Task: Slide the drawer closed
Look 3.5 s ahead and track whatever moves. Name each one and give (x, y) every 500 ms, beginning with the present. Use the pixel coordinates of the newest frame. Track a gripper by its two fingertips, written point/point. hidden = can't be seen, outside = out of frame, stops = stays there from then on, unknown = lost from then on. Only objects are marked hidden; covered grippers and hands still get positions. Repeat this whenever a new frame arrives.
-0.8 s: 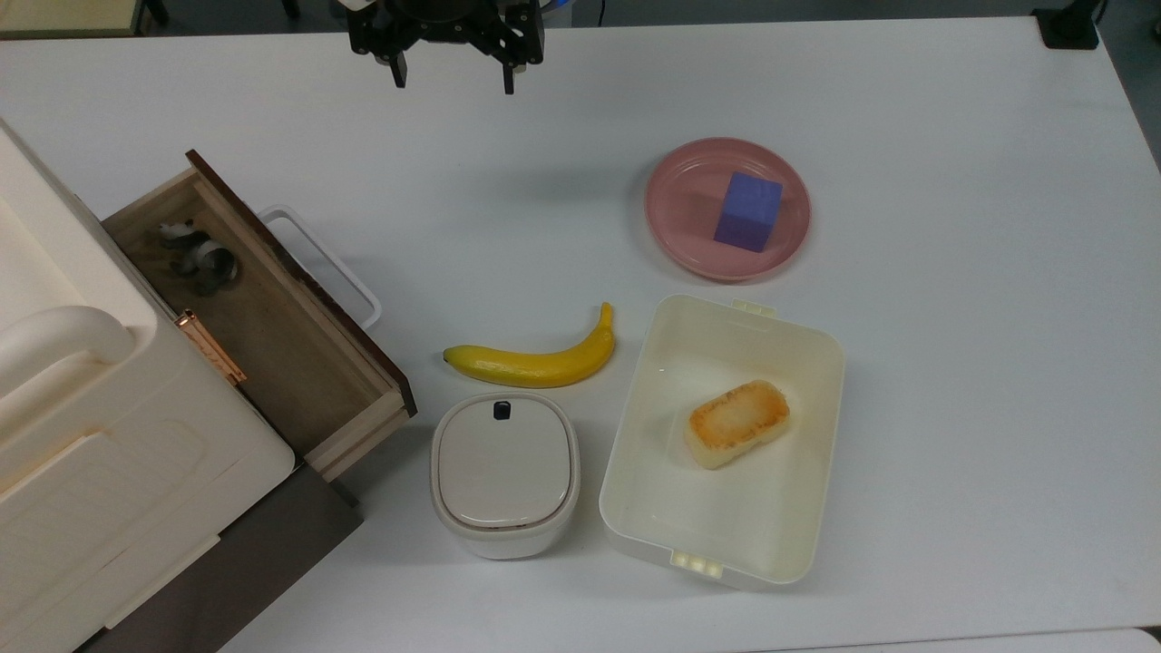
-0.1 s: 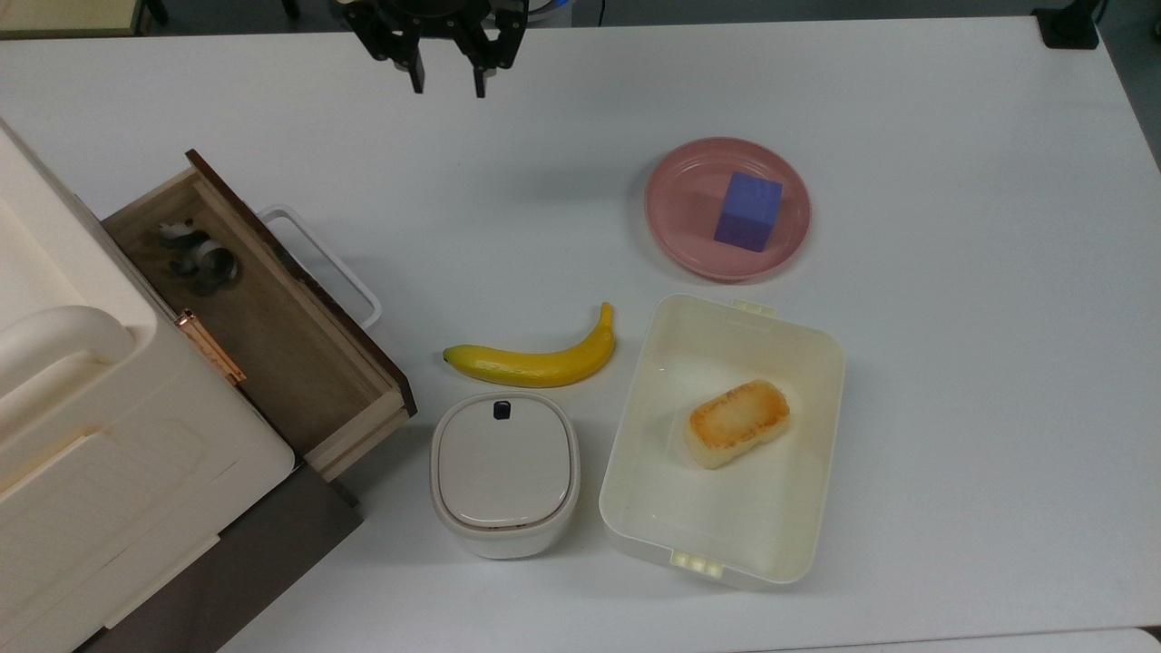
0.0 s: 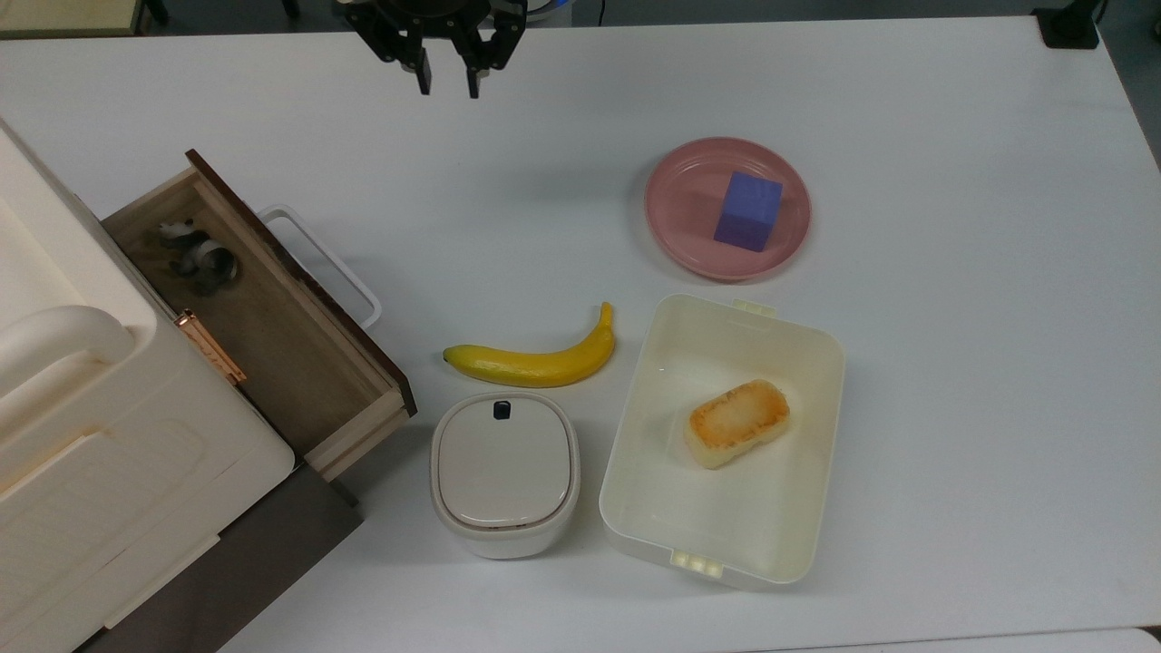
wooden drawer with white handle: (258, 321) (258, 321) (258, 321) (210, 352) (171, 378) (163, 385) stops
gripper: (428, 88)/(476, 91) (451, 123)/(452, 123) (392, 238)/(392, 239) (335, 302)/(335, 302) (256, 337)/(256, 337) (336, 291)/(340, 294) (425, 157)/(494, 167) (420, 95)/(521, 103)

